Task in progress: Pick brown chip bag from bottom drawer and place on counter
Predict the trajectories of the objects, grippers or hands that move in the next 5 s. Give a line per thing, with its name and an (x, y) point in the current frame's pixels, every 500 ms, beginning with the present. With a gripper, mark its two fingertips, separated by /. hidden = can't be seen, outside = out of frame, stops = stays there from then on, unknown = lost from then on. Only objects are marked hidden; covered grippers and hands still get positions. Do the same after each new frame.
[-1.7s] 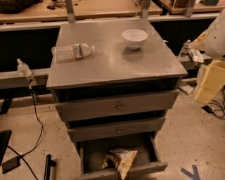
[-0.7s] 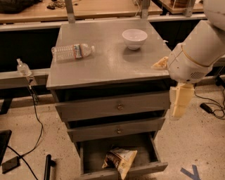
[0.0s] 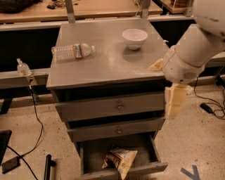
robot gripper with yellow fingers: (148, 69)/(169, 118) (134, 81)/(157, 125) (127, 86)/(150, 127) (123, 89)/(147, 129) (119, 95)/(145, 132) (115, 102)/(144, 135) (115, 104)/(145, 136) (115, 108)/(146, 137) (110, 118)/(144, 142) (108, 129)/(144, 144) (110, 133)/(145, 147)

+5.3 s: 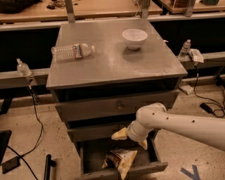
robot gripper with yellow fingers: (112, 137)/(146, 149) (114, 147)/(147, 156) (115, 151)/(147, 159) (115, 151)/(147, 159) (115, 152)/(144, 160) (117, 153)/(141, 161) (118, 154)/(138, 161) (120, 155)/(132, 160) (123, 156)/(127, 158) (125, 154)/(127, 156) (124, 152)/(127, 153)

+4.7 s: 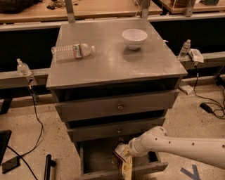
brown chip bag: (123, 159) (122, 158) (123, 157) (124, 155) (131, 151) (135, 145) (139, 136) (144, 124) (150, 108) (150, 106) (156, 88)
robot gripper with yellow fingers: (124, 153)/(127, 155) (124, 151)/(127, 153) (125, 149)/(128, 151) (127, 148)/(130, 149) (134, 140)/(137, 142) (137, 133)/(140, 136) (141, 123)/(144, 126) (146, 109)/(149, 112) (155, 91)/(158, 95) (155, 89)/(157, 92) (162, 68)/(165, 72)

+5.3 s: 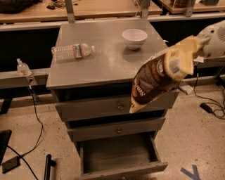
brown chip bag: (161, 72) (171, 44) (181, 16) (172, 14) (163, 11) (154, 12) (145, 19) (139, 27) (134, 34) (125, 37) (119, 40)
robot gripper with yellow fingers: (170, 50)/(173, 55) outside outside outside outside outside (155, 0)/(157, 0) (150, 7)/(152, 10) (145, 15)/(148, 20) (136, 19)/(139, 24) (130, 22)/(134, 27)

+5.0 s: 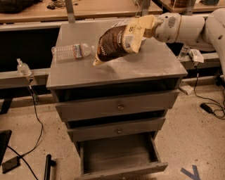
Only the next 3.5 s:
brown chip bag: (119, 40) (116, 43) (115, 45) (114, 48) (115, 52) (119, 56) (122, 60) (122, 60)
robot gripper with yellow fingers: (130, 22)/(134, 27) (128, 25)/(131, 31) (127, 28)/(130, 34) (128, 28)/(134, 39) (126, 25)/(140, 47) (130, 24)/(148, 50) (138, 23)/(153, 51) (149, 21)/(162, 49)

